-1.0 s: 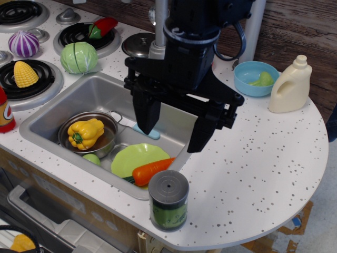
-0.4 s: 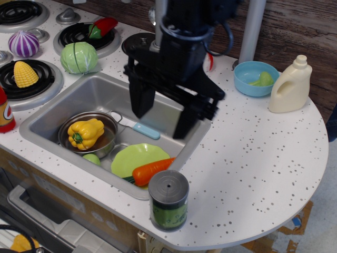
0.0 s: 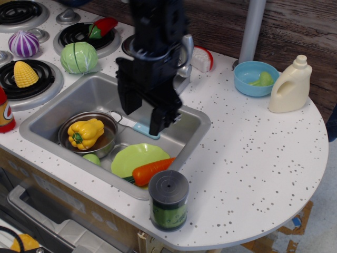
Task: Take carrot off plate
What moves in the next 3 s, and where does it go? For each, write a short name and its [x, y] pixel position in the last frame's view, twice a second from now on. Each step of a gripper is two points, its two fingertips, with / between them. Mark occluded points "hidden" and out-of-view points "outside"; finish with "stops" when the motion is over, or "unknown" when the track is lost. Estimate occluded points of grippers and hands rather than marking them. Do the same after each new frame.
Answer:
orange toy carrot with green stem: [148, 171] [148, 171] [147, 170] [146, 166] [141, 148] [165, 130] [195, 131]
black robot gripper: [128, 114]/[154, 135] [123, 145]/[146, 165] [126, 162]/[144, 179] [130, 169]/[144, 185] [127, 151]/[140, 167] [150, 134]/[164, 150] [179, 135]/[192, 151]

